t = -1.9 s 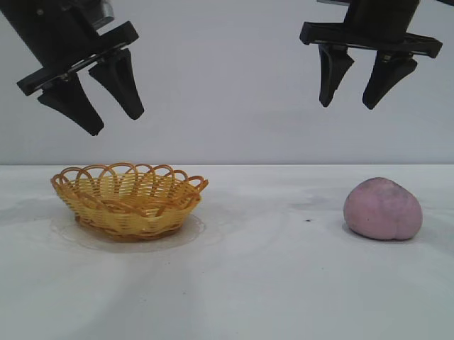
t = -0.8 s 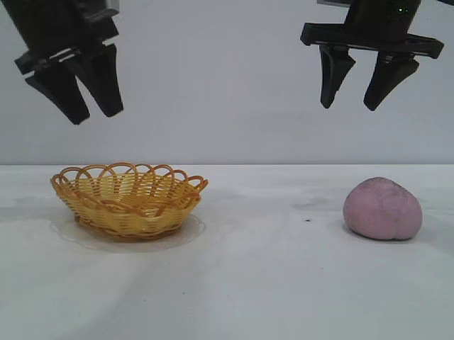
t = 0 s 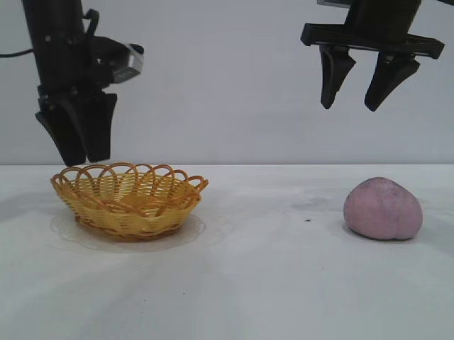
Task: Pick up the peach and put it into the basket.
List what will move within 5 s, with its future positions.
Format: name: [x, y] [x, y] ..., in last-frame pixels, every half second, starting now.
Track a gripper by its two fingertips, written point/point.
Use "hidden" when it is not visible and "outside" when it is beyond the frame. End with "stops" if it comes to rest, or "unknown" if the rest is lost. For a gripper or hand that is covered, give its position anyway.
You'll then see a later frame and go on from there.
yellow wicker basket: [129, 202] [124, 203] [154, 185] [195, 164] [207, 188] [205, 201] stops
left gripper: [76, 164]/[99, 160] [85, 187]/[93, 185] [97, 161]/[104, 158] [118, 154]/[127, 148] [121, 189]/[134, 180] [116, 202]/[141, 186] [86, 200]/[153, 167] [70, 156]/[136, 135] outside outside outside

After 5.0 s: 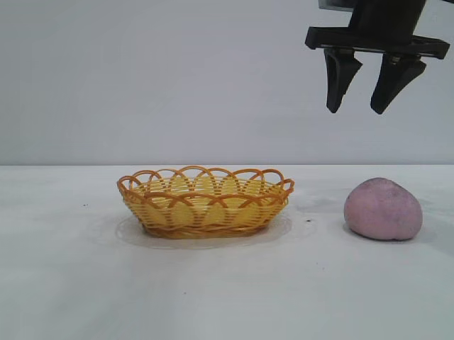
pink peach: [382, 210] [382, 210] [382, 210] [382, 210] [382, 210] [382, 210] [382, 210] [361, 198] [301, 155] [241, 115] [208, 165]
right gripper: [333, 112]/[378, 113] [333, 112]/[378, 113] [334, 113]/[379, 115] [350, 109]/[397, 110] [366, 105]/[414, 105] [369, 127]/[421, 129] [356, 179]/[408, 178] [338, 192]/[381, 185] [286, 145]/[320, 136] [232, 102]/[258, 91] [195, 157]/[222, 148]

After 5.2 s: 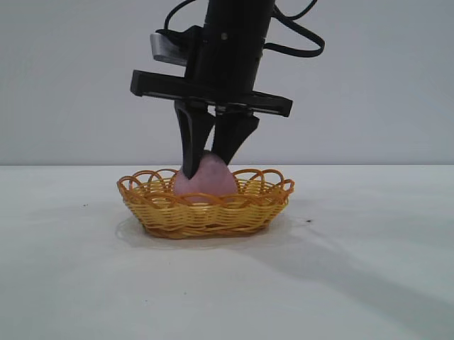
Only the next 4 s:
pink peach: [205, 185] [201, 193] stops
right gripper: [189, 178]/[218, 172] [176, 162]/[247, 161] [288, 108]/[345, 103] [377, 93]/[430, 88] [405, 91]/[453, 86] outside outside outside outside

